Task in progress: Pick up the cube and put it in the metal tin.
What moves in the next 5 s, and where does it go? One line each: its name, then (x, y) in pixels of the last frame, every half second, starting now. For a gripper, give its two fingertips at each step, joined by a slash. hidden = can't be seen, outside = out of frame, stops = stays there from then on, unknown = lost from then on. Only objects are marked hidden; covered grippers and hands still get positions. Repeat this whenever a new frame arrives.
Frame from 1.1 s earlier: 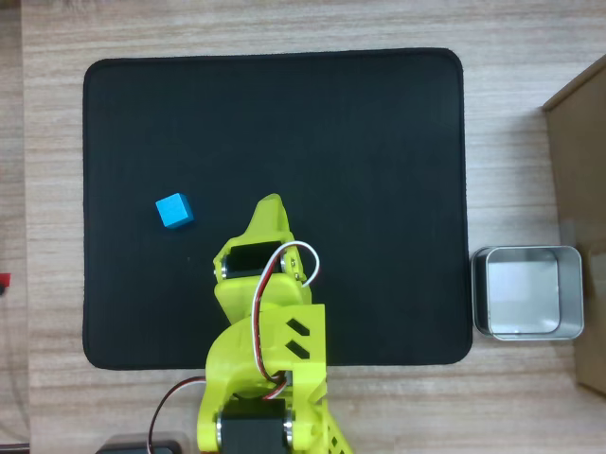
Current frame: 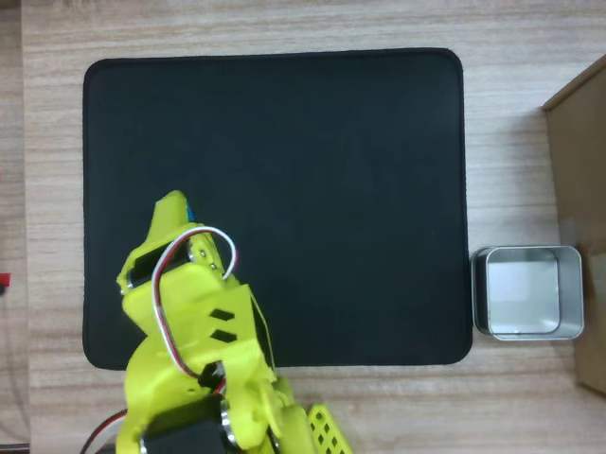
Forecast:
blue cube: (174, 210) (174, 210) hidden (174, 210) hidden hidden (313, 164) (383, 196) (470, 237) (558, 278) (550, 279)
gripper: (191, 218)/(180, 199) (194, 235)/(175, 201) (193, 225)/(171, 190) (180, 225)/(158, 191) (188, 229)/(178, 213) (197, 216)/(190, 203) (282, 180)/(279, 165) (422, 210)/(425, 194) (570, 294)/(579, 279) (575, 303)/(581, 287) (570, 254)/(582, 218)

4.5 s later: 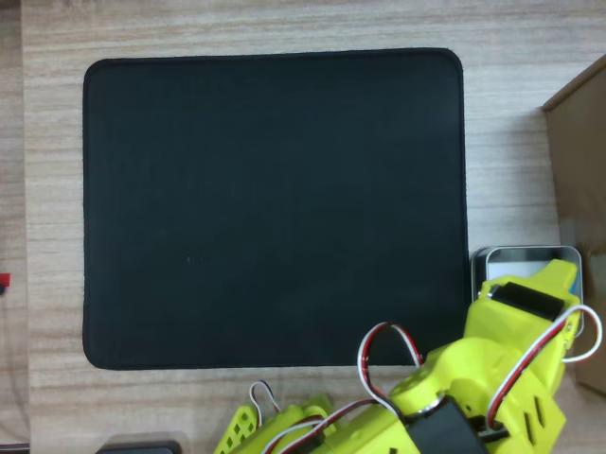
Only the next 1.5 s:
blue cube: (558, 278) (550, 279) (543, 279) (543, 279)
gripper: (575, 303)/(581, 287) (570, 254)/(582, 218) (472, 129)/(479, 98) (315, 120)/(311, 104)

